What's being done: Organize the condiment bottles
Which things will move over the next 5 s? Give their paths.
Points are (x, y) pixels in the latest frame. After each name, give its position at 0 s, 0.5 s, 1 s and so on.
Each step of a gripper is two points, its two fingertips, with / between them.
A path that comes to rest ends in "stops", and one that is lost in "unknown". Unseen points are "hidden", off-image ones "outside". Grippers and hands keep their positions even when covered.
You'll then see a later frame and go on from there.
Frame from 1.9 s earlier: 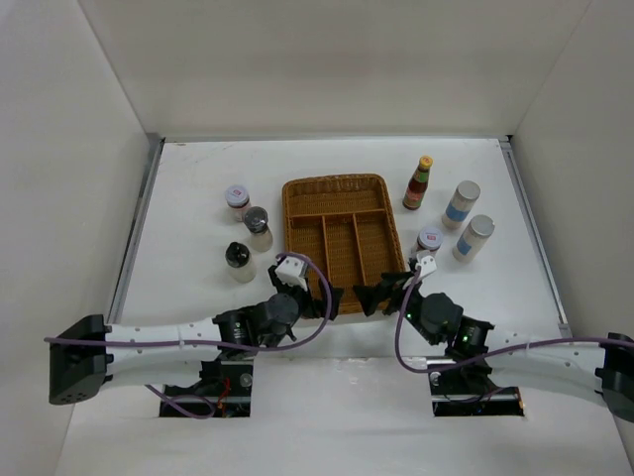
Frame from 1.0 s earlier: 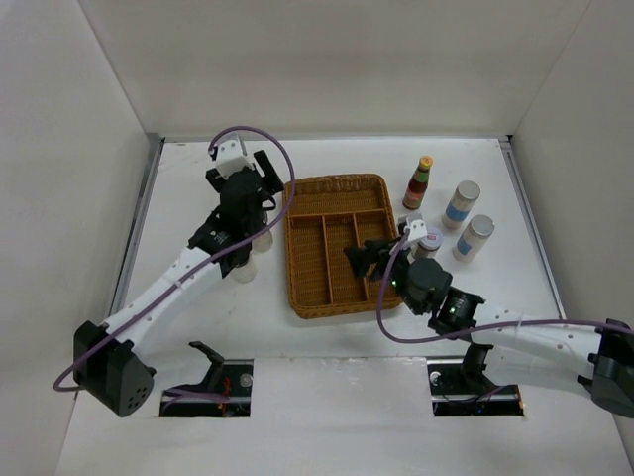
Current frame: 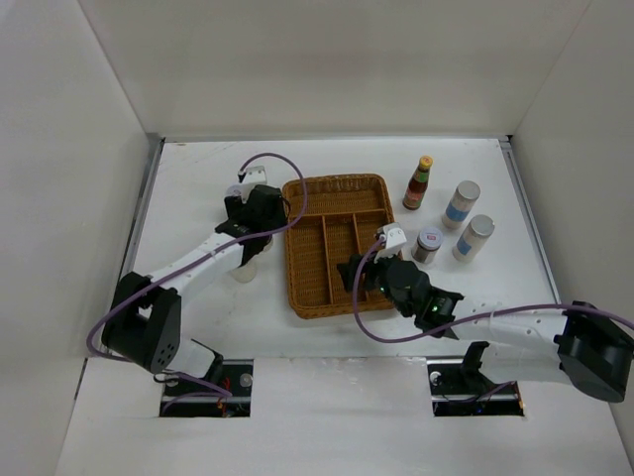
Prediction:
grinder with clear dark cap: (259, 229) hidden hidden hidden (306, 195) stops
robot's left gripper: (245, 221)/(273, 217) (249, 207)/(273, 204) (292, 172)/(315, 170) (292, 186)/(323, 185) (242, 196)/(282, 189) (212, 254)/(248, 244) (229, 256)/(250, 250) (274, 218)/(298, 217) (345, 178)/(366, 178) (356, 182)/(383, 184) (337, 162)/(373, 164)
robot's right gripper: (337, 264)/(364, 254) (338, 261)/(365, 251) (344, 256)/(370, 248) (346, 254)/(373, 246) (347, 253)/(375, 245) (346, 255)/(375, 246) (346, 256)/(374, 248) (360, 242)/(390, 239) (395, 233)/(419, 237) stops

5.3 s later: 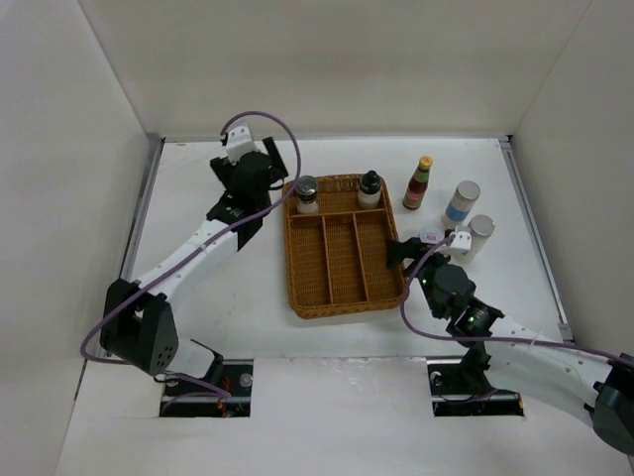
robot's left gripper: (239, 170)/(273, 158) (225, 201)/(254, 189) (228, 201)/(246, 194) (249, 206)/(272, 200) (295, 229)/(318, 230) (293, 223)/(315, 223) (287, 218)/(323, 216) (243, 245)/(277, 235) (233, 249)/(262, 233) (229, 253)/(257, 235) (229, 251)/(257, 233)
robot's right gripper: (387, 239)/(413, 242) (376, 243)/(404, 244) (374, 244)/(402, 244) (375, 242)/(403, 242) (393, 237)/(409, 237) (408, 240)/(438, 247) (427, 240)/(458, 254) (416, 231)/(446, 243) (419, 228)/(443, 233) (307, 227)/(330, 219) (292, 256)/(314, 246)

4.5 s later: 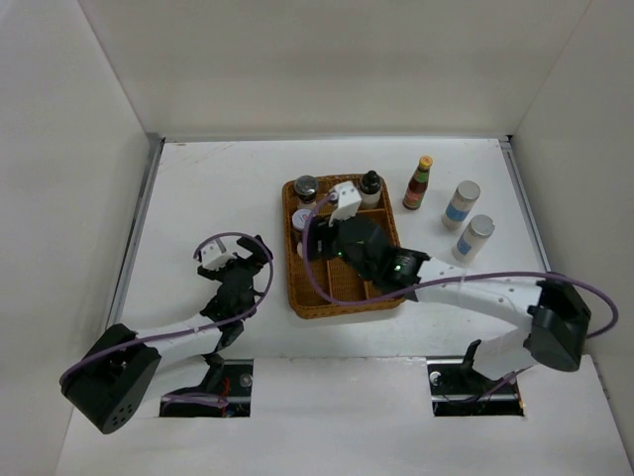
red sauce bottle with yellow cap: (417, 184) (417, 184) hidden hidden (417, 184) (404, 184) (377, 193) (345, 219) (343, 227) stops
robot's left gripper: (229, 253)/(257, 235) (229, 251)/(257, 234) (232, 252)/(260, 235) (235, 250)/(263, 234) (237, 253)/(265, 238) (238, 254)/(267, 239) (239, 254)/(268, 240) (241, 252)/(269, 238) (244, 252)/(272, 239) stops
robot's right gripper: (301, 233)/(324, 224) (291, 258)/(313, 248) (289, 260)/(319, 247) (398, 157)/(431, 165) (414, 156)/(442, 162) (425, 162)/(437, 164) (369, 164)/(384, 163) (335, 194)/(347, 191) (326, 204)/(349, 200) (398, 163)/(432, 170) (459, 182)/(491, 195)

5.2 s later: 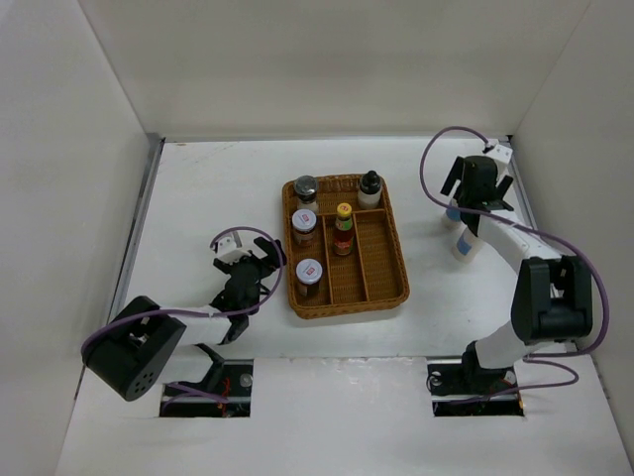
white shaker with blue label: (461, 204) (445, 192) (386, 206) (372, 220) stops
white shaker with blue label: (474, 238) (474, 238) (474, 238) (474, 238) (474, 238) hidden hidden (392, 245) (379, 256) stops
robot's right gripper: (455, 185)/(485, 197) (440, 176)/(463, 183) (379, 190)/(402, 191) (362, 205)/(388, 204) (455, 183)/(489, 200) (470, 214)/(501, 233) (456, 211)/(478, 221) (376, 241)/(400, 238) (368, 248)/(392, 246) (398, 211)/(431, 217) (436, 217)/(463, 233)

